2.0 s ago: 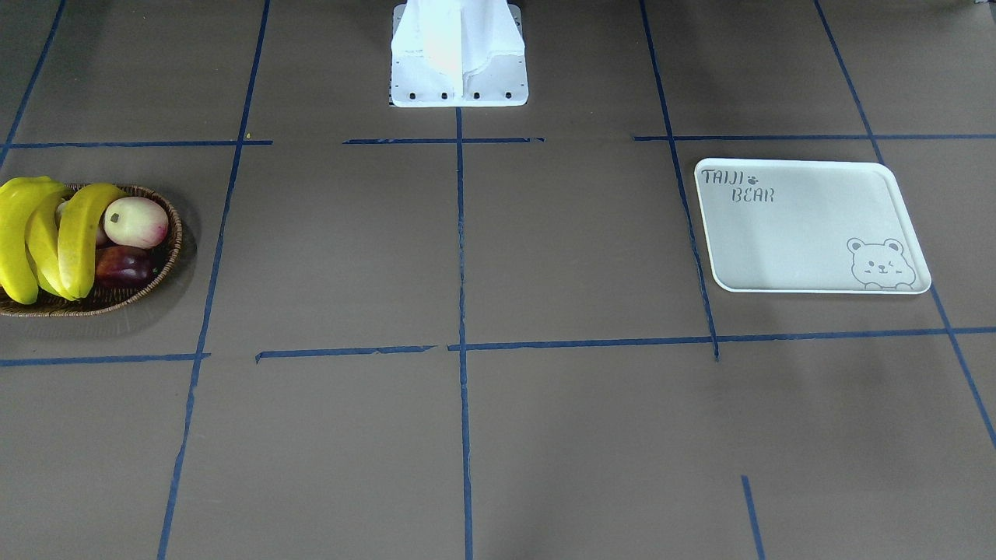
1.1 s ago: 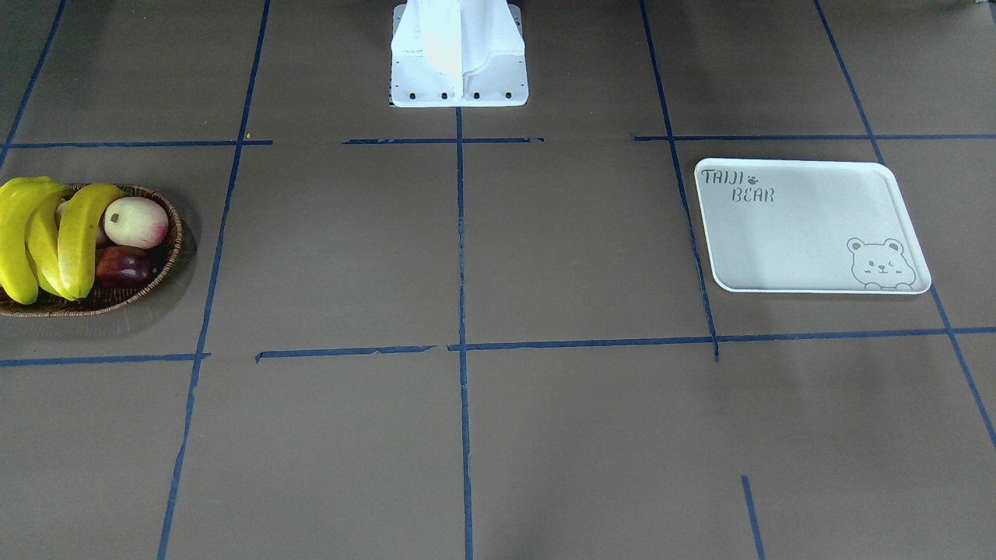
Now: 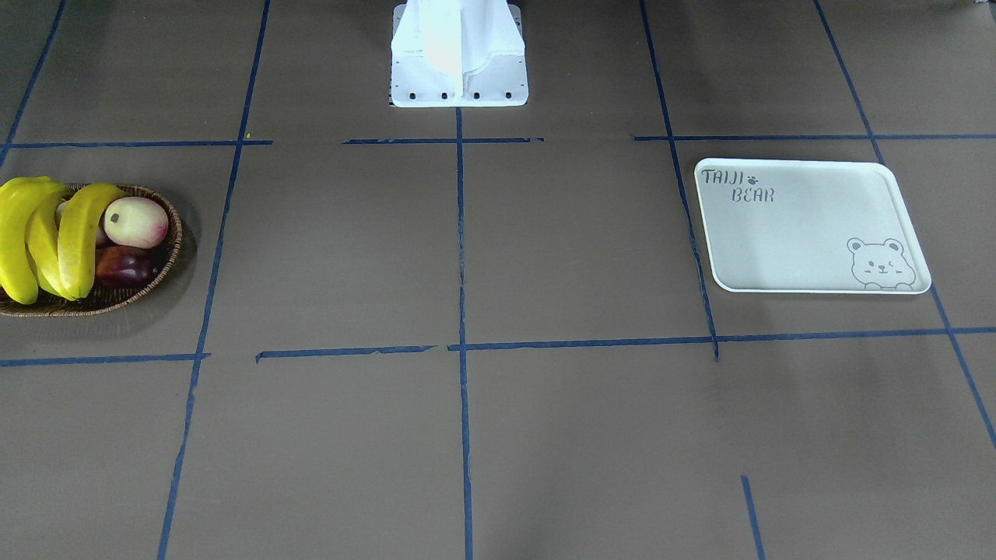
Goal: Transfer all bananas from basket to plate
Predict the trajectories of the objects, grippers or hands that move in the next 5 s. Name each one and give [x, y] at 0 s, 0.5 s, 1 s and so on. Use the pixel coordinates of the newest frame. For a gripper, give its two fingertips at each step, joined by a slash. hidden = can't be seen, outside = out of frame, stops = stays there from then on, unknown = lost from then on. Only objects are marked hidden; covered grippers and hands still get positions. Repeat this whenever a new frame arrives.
yellow banana: [16, 238] [16, 238] [16, 238] [16, 238] [16, 238] [16, 238] [14, 239] [11, 241] hidden hidden [17, 291]
robot's right gripper: outside outside outside outside outside [12, 220]/outside [28, 223]/outside [25, 225]/outside outside outside [23, 263]/outside

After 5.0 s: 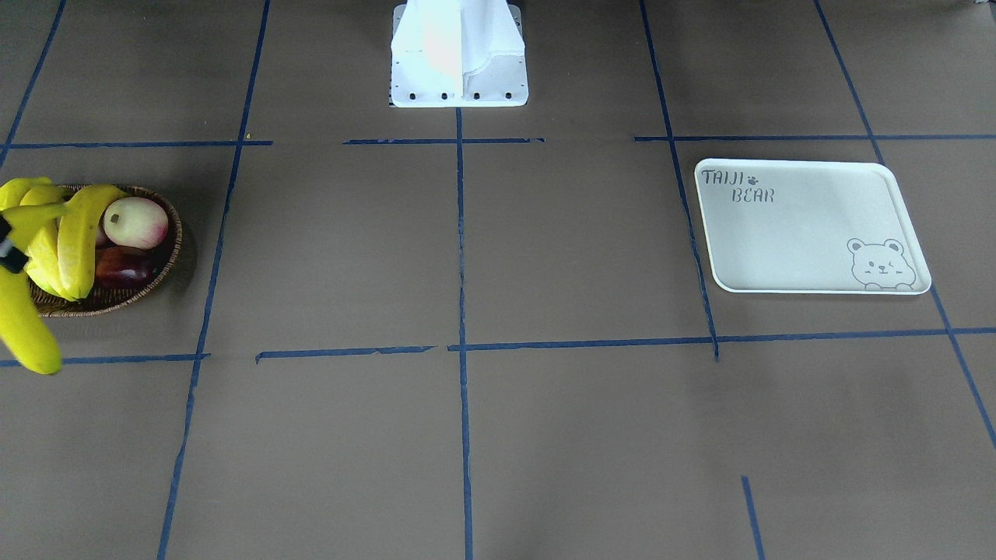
yellow banana: [17, 291] [255, 277] [381, 234] [464, 201] [490, 180] [501, 171] [504, 168] [505, 168] [506, 168] [507, 169] [514, 176]
robot's left gripper: outside outside/[967, 267] [876, 272]/[845, 272] [747, 249]/[733, 250] [624, 230]/[609, 236] [563, 216]/[543, 221] [542, 204]/[521, 208] [526, 196]/[503, 198] [514, 187]/[499, 187] [510, 186]/[501, 186] [528, 205]/[518, 207]
robot's right gripper: [23, 263]/outside [305, 251]/[280, 251] [423, 204]/[402, 209] [479, 160]/[460, 169] [496, 144]/[476, 155] [506, 135]/[486, 148] [508, 133]/[487, 147] [509, 132]/[488, 145] [509, 130]/[488, 144] [516, 115]/[482, 139] [515, 100]/[464, 134]

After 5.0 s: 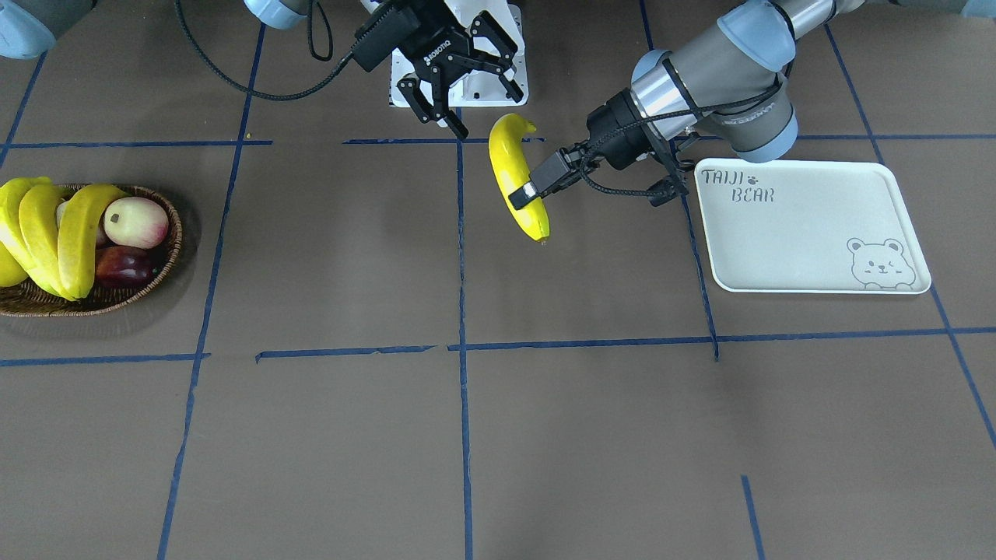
yellow banana: [514, 176] [645, 184] [776, 192] [851, 201] [850, 213] [850, 222] stops
robot's left gripper: [528, 205]/[518, 207] [688, 242]/[678, 246] [827, 224]/[815, 227] [874, 223]/[859, 226] [879, 229]/[854, 234] [878, 236]/[840, 241] [864, 241]/[826, 243] [859, 246]/[822, 248] [856, 250]/[818, 251] stops
robot's right gripper: [515, 100]/[464, 134] [460, 118]/[401, 141] [349, 180]/[281, 191] [256, 195]/[186, 206] [220, 198]/[148, 209] [106, 198]/[30, 210] [34, 167]/outside [54, 172]/outside [91, 186]/[33, 191] [112, 193]/[58, 197] [126, 200]/[77, 202]

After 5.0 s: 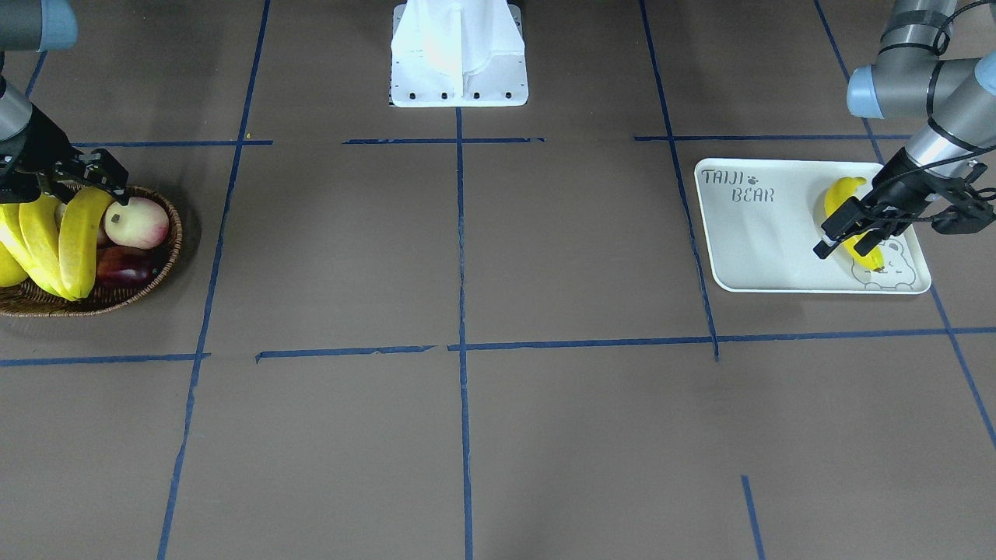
yellow banana: [79, 238] [85, 237] [86, 236] [91, 231] [107, 222] [220, 194] [372, 158] [461, 136] [466, 135] [471, 134] [509, 148]
robot's left gripper: [856, 254]/[819, 256] [854, 255]/[817, 258] [854, 255]/[817, 258] [852, 256]/[816, 258] [835, 268]/[797, 269] [786, 277]/[755, 278] [641, 238]/[616, 238] [545, 199]/[513, 194] [498, 174]/[463, 164] [483, 158]/[448, 146] [471, 160]/[458, 156]
robot's right gripper: [126, 200]/[77, 202] [122, 201]/[80, 203] [112, 203]/[89, 204] [102, 189]/[78, 191] [163, 183]/[140, 189] [336, 163]/[315, 170] [451, 116]/[431, 126] [479, 101]/[459, 111] [484, 98]/[464, 109] stops

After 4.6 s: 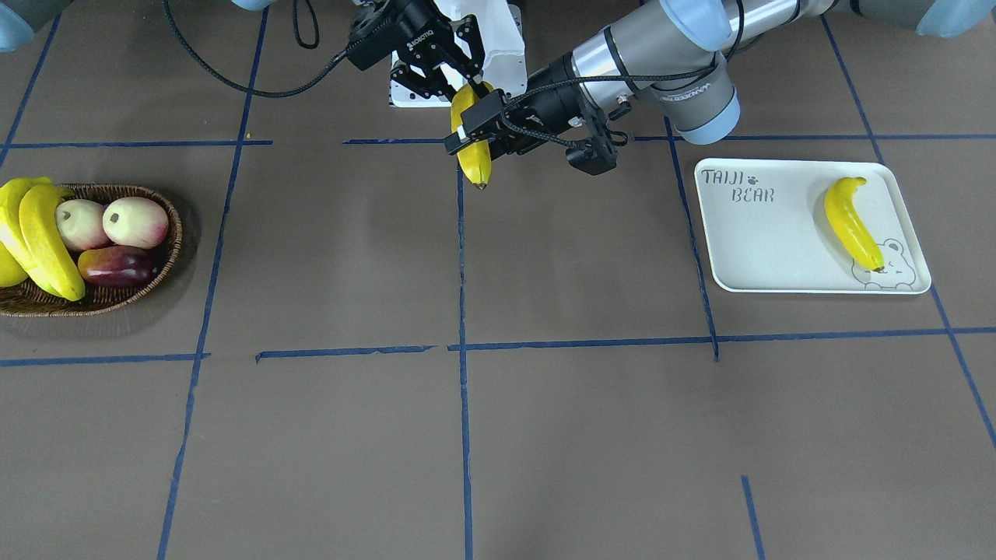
yellow banana: [472, 134] [515, 150] [559, 166] [610, 182] [706, 191] [802, 201] [813, 213] stops
robot's left gripper: [481, 158]/[449, 147] [472, 160]/[458, 157] [489, 171]/[475, 169] [621, 211]/[607, 210] [768, 204]/[753, 205] [824, 222]/[807, 225] [836, 222]/[802, 228] [829, 224]/[783, 231] [811, 229]/[765, 235] [802, 234]/[758, 241] [799, 236]/[755, 243]
robot's right gripper: [484, 97]/[465, 108] [489, 91]/[461, 107] [492, 76]/[443, 104] [438, 71]/[388, 98] [369, 101]/[319, 121] [349, 112]/[299, 130] [331, 120]/[280, 137] [181, 145]/[121, 163] [48, 155]/outside [34, 181]/outside [48, 200]/[5, 208]

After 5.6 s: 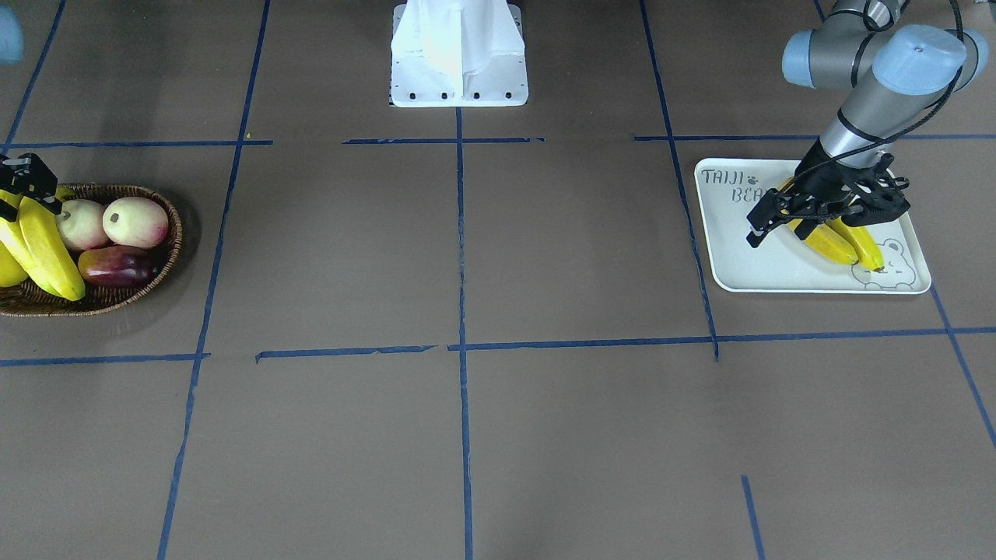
yellow banana: [45, 241] [45, 241] [45, 241] [49, 241] [109, 239] [209, 236] [299, 226] [363, 201] [428, 176] [467, 159] [470, 154]
robot's left gripper: [797, 237]/[753, 244] [796, 238]/[751, 244] [795, 239]/[750, 245] [793, 241]/[748, 247] [790, 242]/[745, 247] [741, 256]/[696, 261] [625, 235]/[589, 242] [525, 182]/[491, 184] [499, 170]/[465, 172] [494, 173]/[459, 177] [477, 173]/[453, 175]
robot's right gripper: [59, 211]/[18, 218] [61, 213]/[21, 220] [64, 213]/[27, 220] [60, 213]/[38, 218] [62, 188]/[40, 195] [215, 206]/[195, 211] [385, 173]/[368, 179] [460, 136]/[444, 145] [472, 130]/[455, 139] [475, 122]/[458, 132] [476, 120]/[460, 130]

